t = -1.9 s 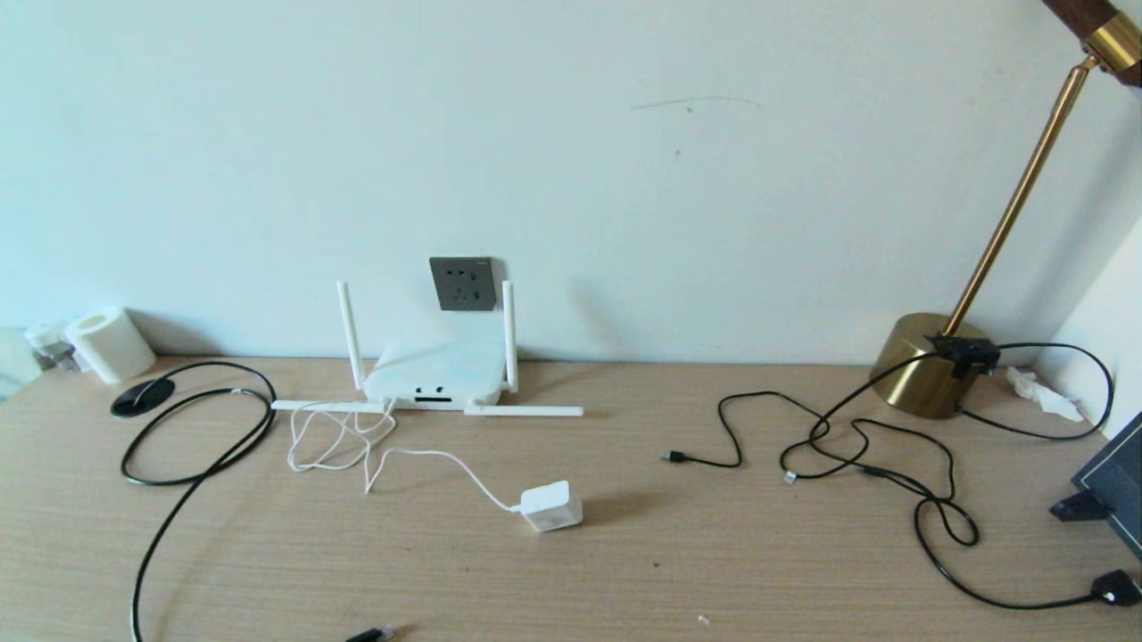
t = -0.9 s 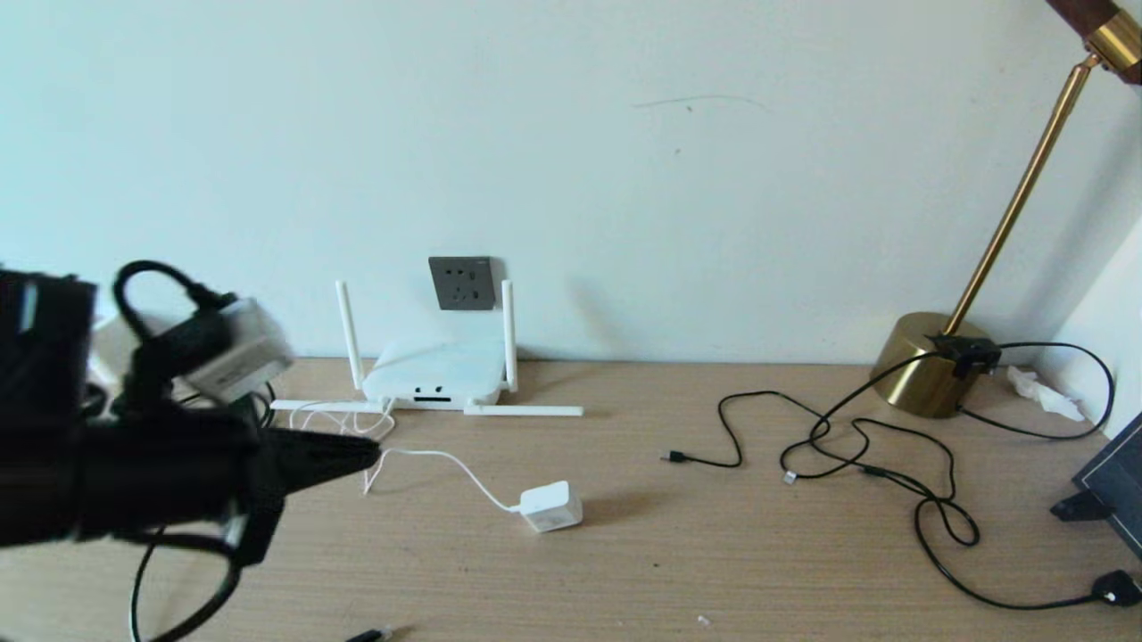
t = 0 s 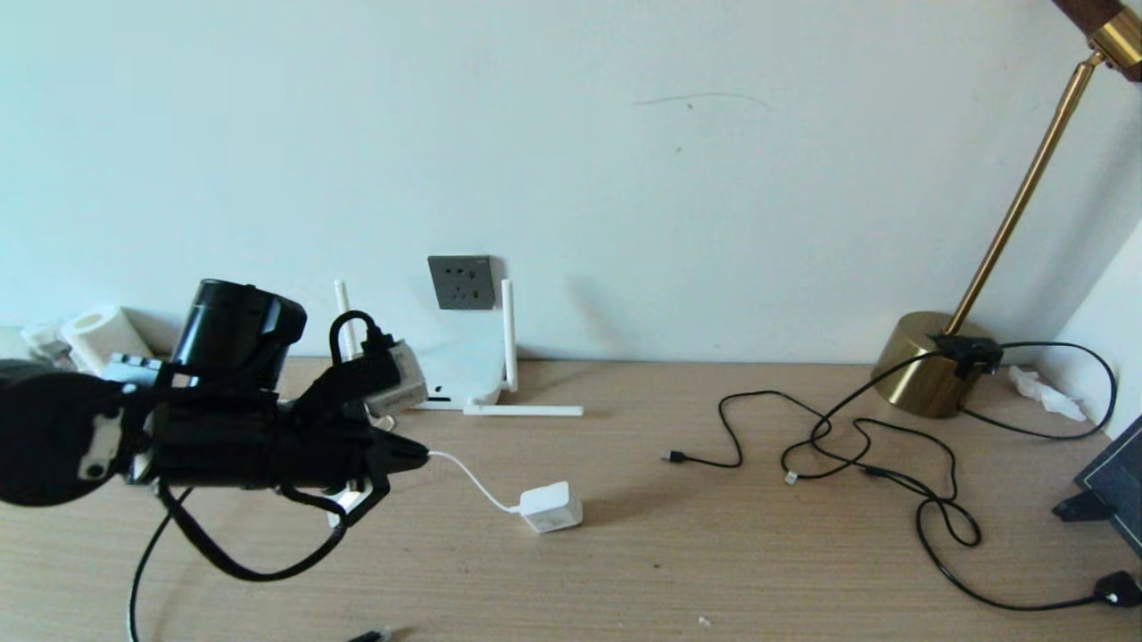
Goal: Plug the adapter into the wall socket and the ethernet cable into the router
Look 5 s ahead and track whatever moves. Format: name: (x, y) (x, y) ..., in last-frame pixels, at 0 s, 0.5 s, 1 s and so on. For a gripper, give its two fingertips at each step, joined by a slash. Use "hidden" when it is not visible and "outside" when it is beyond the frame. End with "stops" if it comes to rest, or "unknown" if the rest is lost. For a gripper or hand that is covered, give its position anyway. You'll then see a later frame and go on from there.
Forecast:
white power adapter: (551, 506) (551, 506) (551, 506) (551, 506) (552, 507) (554, 510) (556, 514) (558, 515) (559, 515) (558, 513) (523, 514)
robot's left gripper: (421, 449)/(422, 451) (447, 449)/(449, 456) (488, 433)/(490, 492) (526, 409)/(531, 486) (540, 426)/(545, 504) (546, 437)/(551, 515) (541, 456)/(541, 543) (540, 480)/(555, 566) (543, 465)/(560, 547) (554, 471)/(567, 535) (545, 506)/(548, 521)

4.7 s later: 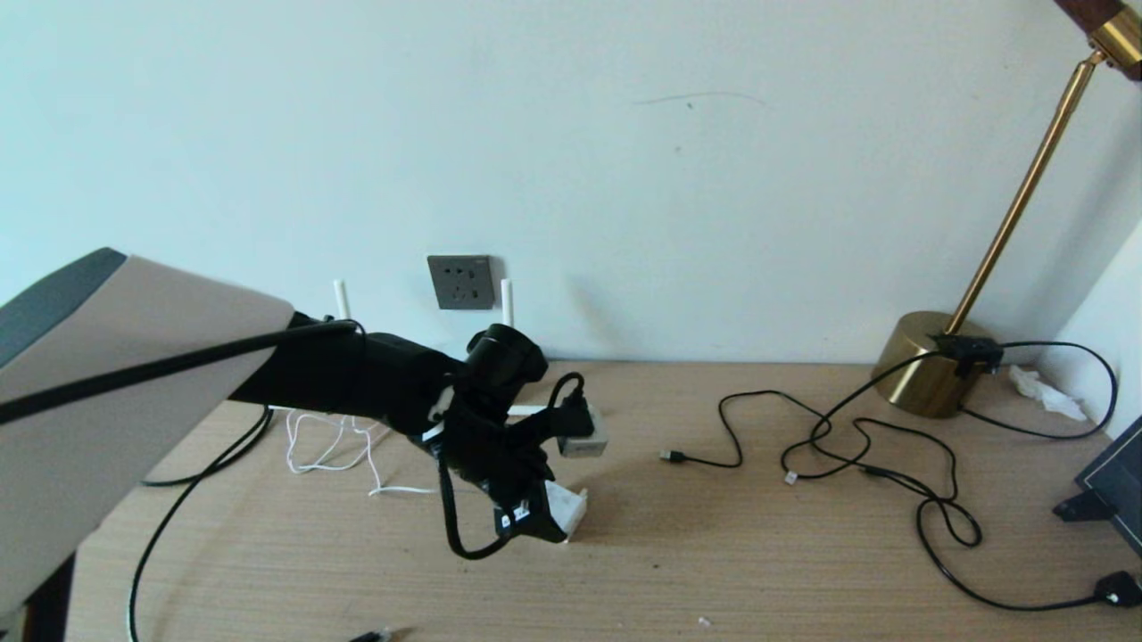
white power adapter: (557, 512) (494, 516) (431, 521) (377, 526) (371, 530) stops
robot's left gripper: (555, 479)/(566, 531) (500, 510)/(500, 514) (384, 501)/(385, 505) (274, 544)/(274, 549) (287, 537)/(288, 587) (334, 488)/(358, 553) (339, 494)/(406, 519) (340, 508)/(418, 524) (331, 518)/(412, 534) (331, 524)/(414, 537) (333, 485)/(418, 492)

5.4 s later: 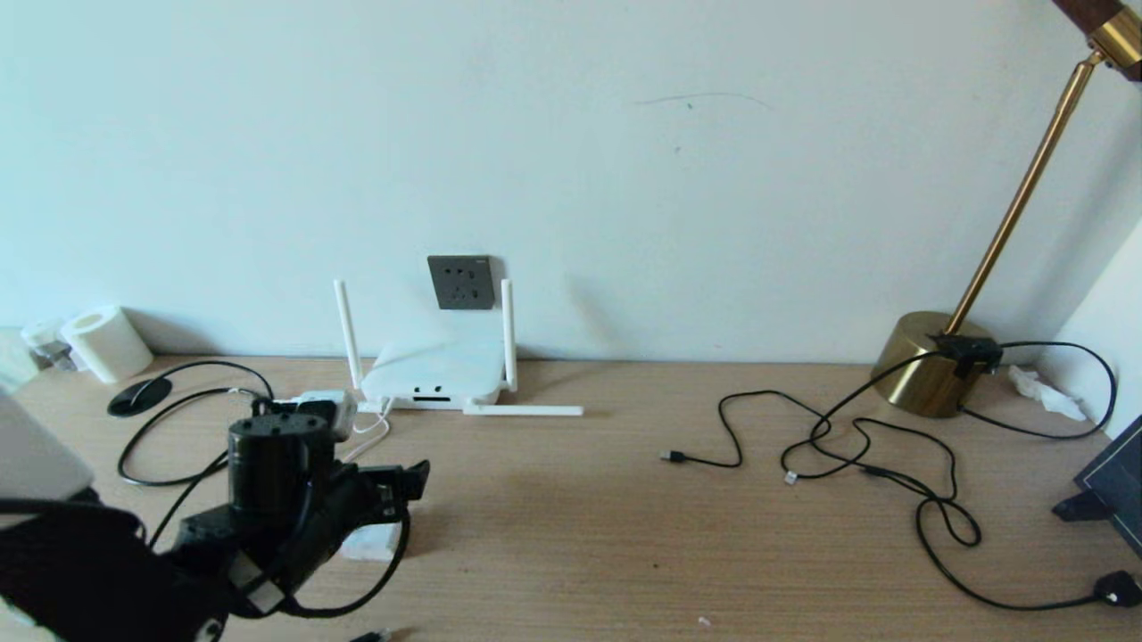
white power adapter: (371, 533) (373, 532) (374, 532) (375, 531) (378, 530) (376, 532) (367, 541) (355, 537) (327, 561) (315, 574) (315, 565)
robot's left gripper: (337, 461)/(425, 461) (336, 507)/(425, 511) (330, 517)/(420, 520) (330, 522)/(420, 526) (339, 518)/(427, 522) (358, 514)/(404, 519) (347, 529)/(394, 539) (355, 484)/(401, 482) (311, 563)/(363, 539) stops

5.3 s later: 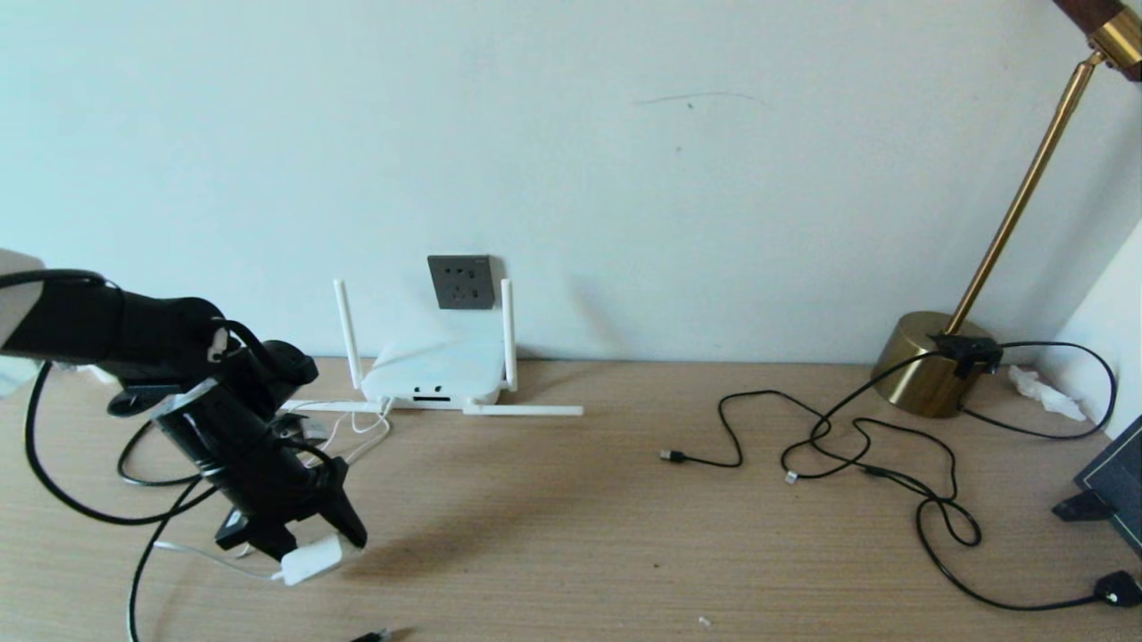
white power adapter: (314, 560) (331, 547) (337, 540) (337, 540) (336, 536) stops
robot's left gripper: (317, 562)/(364, 538) (327, 553)/(371, 529) (330, 547)/(374, 524) (331, 546)/(374, 523) (326, 545)/(378, 517) (320, 547)/(388, 510) (315, 487)/(388, 448) (287, 403)/(360, 388) (301, 343)/(354, 384) (338, 436)/(345, 533) (316, 477)/(315, 583)

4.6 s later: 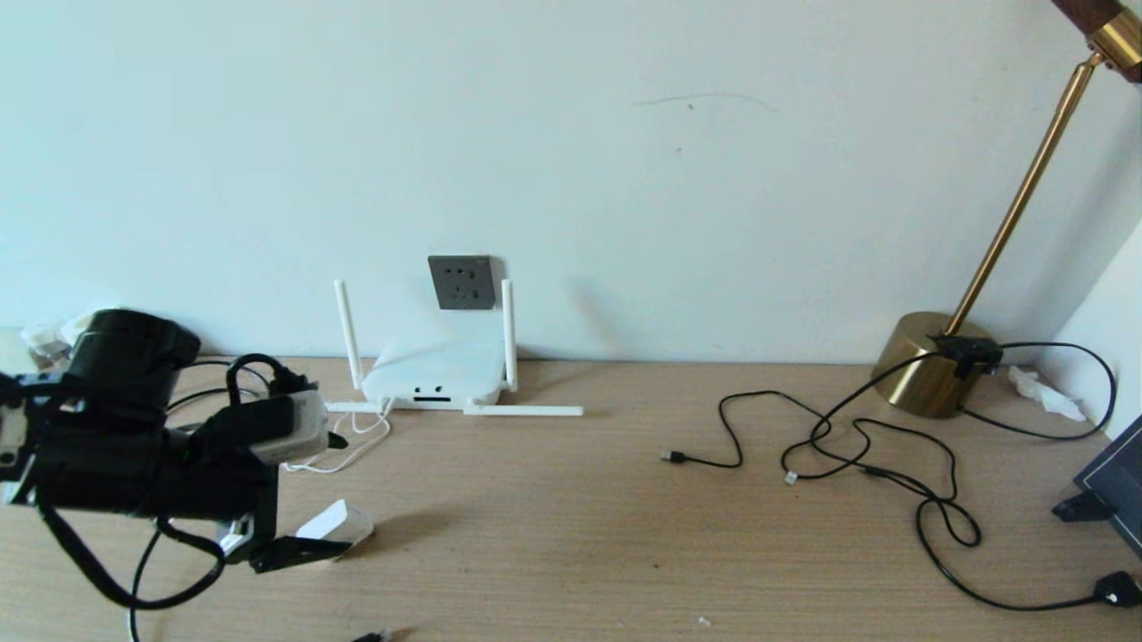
white power adapter: (334, 531) (334, 531) (334, 531) (334, 531) (334, 531) (334, 531) (334, 526) (336, 492) (341, 399) (375, 355) (410, 332)
robot's left gripper: (338, 441)/(344, 541) (318, 478)/(318, 582) (326, 460)/(334, 553) (333, 463)/(342, 551) (332, 461)/(345, 542) (332, 459)/(345, 539) (334, 469)/(344, 528) (339, 491)/(342, 511) (347, 394)/(360, 406) (352, 333)/(373, 330) (412, 324)/(432, 324)

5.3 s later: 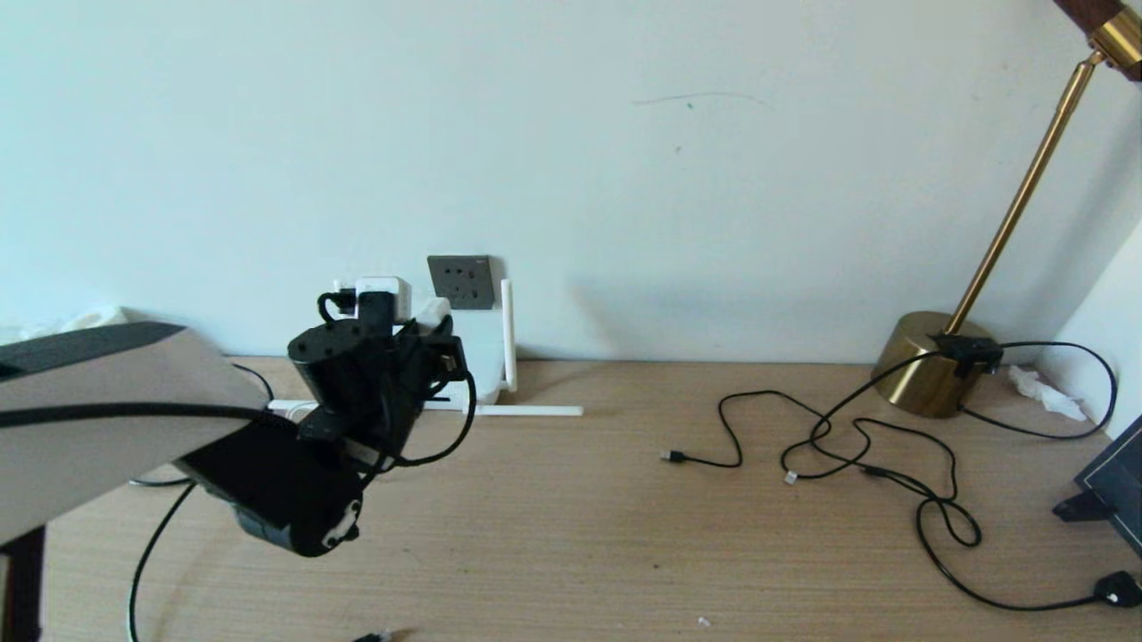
white power adapter: (428, 319) (434, 313) (440, 306) stops
robot's left gripper: (431, 315)/(451, 316) (441, 308)/(460, 309) (442, 299)/(461, 300) stops

